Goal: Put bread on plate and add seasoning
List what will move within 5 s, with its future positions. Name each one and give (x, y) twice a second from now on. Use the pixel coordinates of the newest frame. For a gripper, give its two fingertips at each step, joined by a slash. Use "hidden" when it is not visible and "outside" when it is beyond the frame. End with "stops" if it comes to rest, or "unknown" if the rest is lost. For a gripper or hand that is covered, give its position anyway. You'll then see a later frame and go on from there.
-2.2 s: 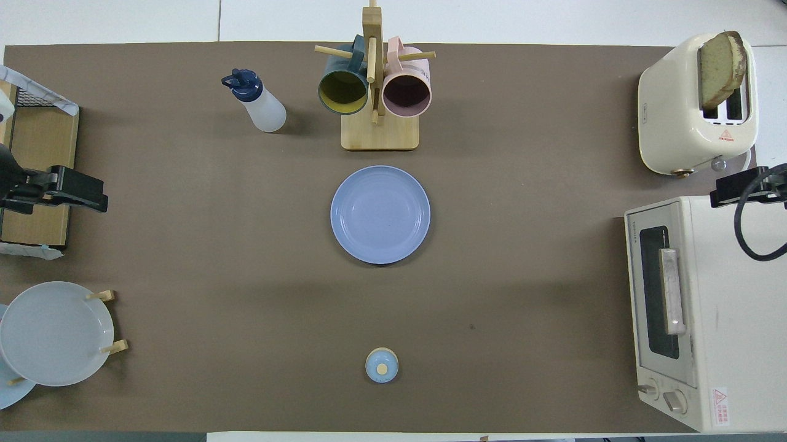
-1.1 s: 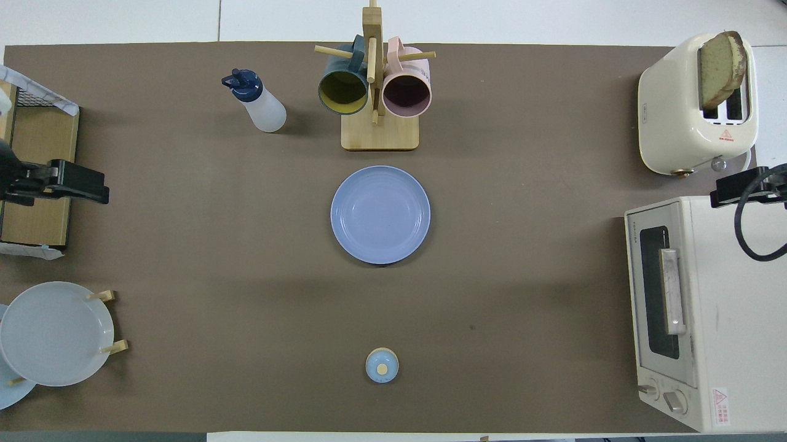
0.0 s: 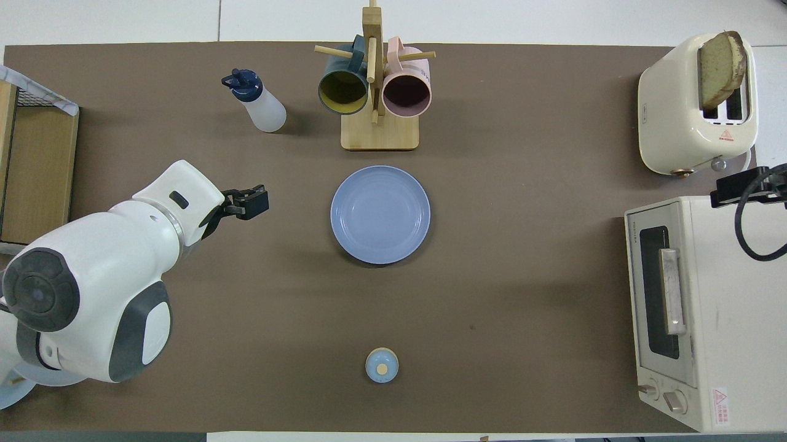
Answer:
slice of bread: (722, 72) (722, 72) (722, 72) (722, 72) (722, 72) (728, 71) (720, 69) (661, 85) (512, 149) (405, 205) (359, 215)
seasoning bottle with blue cap: (257, 102) (257, 102) (257, 102) (257, 102) (257, 102) (257, 102) (257, 102) (257, 102) (255, 100) (245, 93) (225, 80)
robot's left gripper: (258, 187)/(206, 186) (276, 170)/(229, 168) (285, 159)/(242, 157) (276, 134)/(232, 133) (283, 114)/(240, 116) (286, 105)/(243, 107) (281, 100)/(238, 103) (279, 96)/(236, 100) (272, 96)/(247, 98) (260, 91)/(239, 93) (241, 74)/(219, 75)
robot's right gripper: (783, 199)/(715, 197) (785, 151)/(718, 154) (776, 91)/(713, 96) (759, 63)/(702, 70) (741, 53)/(710, 61) (741, 49)/(734, 53) outside/(785, 31) (675, 54)/(670, 58) (518, 132)/(513, 134) (407, 186)/(402, 187) (363, 204)/(358, 205)

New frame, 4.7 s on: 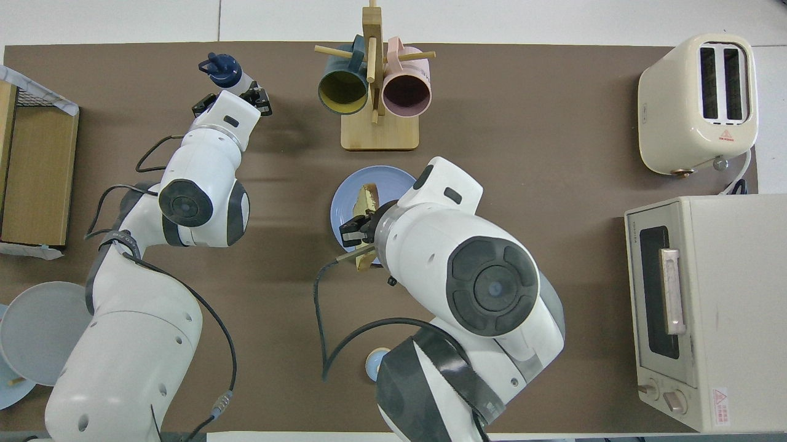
slice of bread: (365, 226) (357, 210) (378, 210) (394, 209) (405, 207) (411, 209) (412, 210) (412, 210) hidden (412, 210) (412, 210)
seasoning bottle with blue cap: (237, 87) (219, 76) (208, 97) (188, 128) (180, 167) (190, 200) (217, 235) (250, 263) (268, 263) stops
robot's left gripper: (253, 83)/(232, 85) (235, 76)/(212, 75) (224, 100)/(201, 93) (205, 144)/(184, 129) (187, 189)/(173, 168) (194, 219)/(187, 194) (222, 256)/(220, 230) (250, 286)/(247, 259) (270, 285)/(264, 260) stops
robot's right gripper: (374, 210)/(370, 211) (362, 197)/(358, 198) (385, 195)/(381, 196) (410, 199)/(406, 200) (422, 196)/(396, 202) (437, 169)/(383, 180) (416, 168)/(354, 164) (362, 170)/(327, 162) (331, 213)/(294, 208) (321, 235)/(291, 233) (313, 238)/(292, 236)

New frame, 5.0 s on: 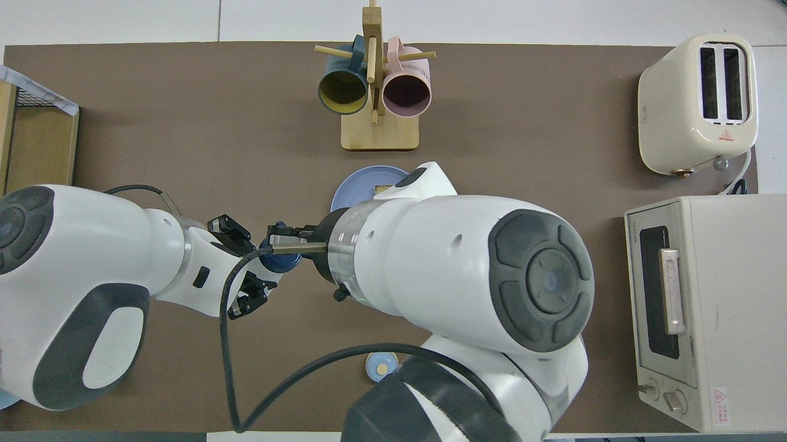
seasoning bottle with blue cap: (272, 263) (272, 262) (272, 261) (271, 260) (268, 258) (263, 254) (256, 248) (260, 251) (260, 254) (259, 236) (278, 216)
robot's left gripper: (269, 282)/(262, 256) (270, 281)/(262, 255) (270, 280)/(262, 255) (269, 280)/(262, 254) (269, 279)/(261, 254) (267, 275)/(259, 250) (262, 269)/(254, 244) (265, 273)/(257, 247) (266, 275)/(258, 250) (254, 260)/(246, 235) (274, 230)/(265, 206)
robot's right gripper: (313, 238)/(291, 237) (308, 237)/(289, 235) (299, 242)/(281, 241) (298, 240)/(284, 239) (295, 237)/(286, 237) (285, 228)/(277, 225) (275, 217)/(268, 214) (272, 198)/(266, 194) (303, 199)/(280, 187) (497, 176)/(440, 172) (697, 177)/(631, 182)

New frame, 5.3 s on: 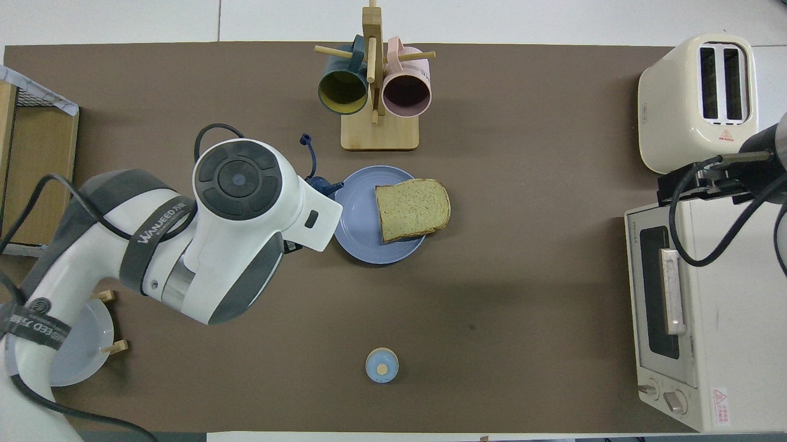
seasoning bottle with blue cap: (301, 206) (313, 215) (314, 216) (305, 217) (304, 222) (300, 217) (308, 208) (321, 201) (309, 186) (312, 189) (319, 195)
robot's left gripper: (287, 220)/(279, 197) (296, 228)/(289, 205) (307, 229)/(303, 206) (291, 227)/(289, 203) (287, 232)/(285, 209) (282, 231)/(281, 208) (282, 200)/(284, 177) (313, 206)/(319, 184) (288, 184)/(296, 162) (292, 186)/(301, 164) (310, 197)/(319, 176)
robot's right gripper: (730, 194)/(662, 196) (743, 199)/(674, 200) (761, 199)/(693, 199) (762, 198)/(694, 200) (765, 194)/(699, 196) (767, 187)/(700, 190) stops

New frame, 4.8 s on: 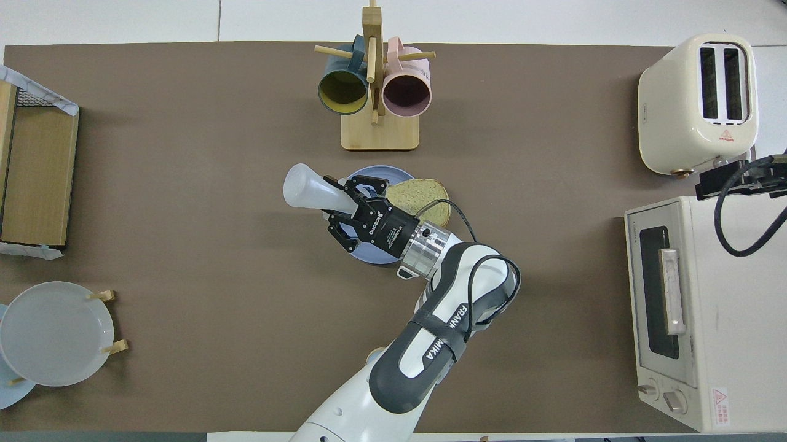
seasoning bottle with blue cap: (330, 203) (301, 183) (292, 178) (278, 176) hidden hidden (246, 83) (224, 79) (226, 80) (240, 89) (242, 95)
robot's left gripper: (314, 199)/(324, 178) (283, 183)/(291, 161) (272, 182)/(277, 159) (260, 183)/(259, 158) (244, 169)/(233, 145) (227, 148)/(207, 128) (246, 118)/(222, 107) (239, 87)/(215, 85) (240, 78)/(217, 79) (255, 90)/(235, 89) (255, 93)/(235, 92)

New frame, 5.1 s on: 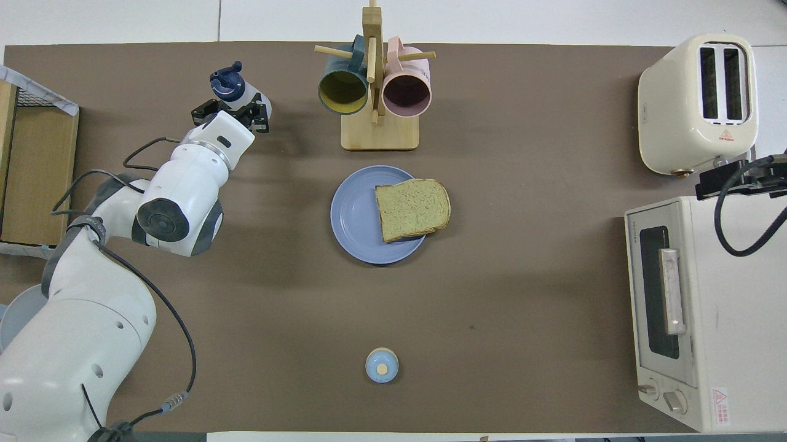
robot's left gripper: (256, 94)/(235, 93) (256, 96)/(238, 94) (265, 101)/(223, 97) (265, 102)/(222, 98) (269, 124)/(227, 120) (281, 143)/(238, 139) (314, 157)/(271, 155) (286, 148)/(235, 150) (233, 154)/(174, 159) (116, 177)/(51, 174) (72, 191)/(6, 191)

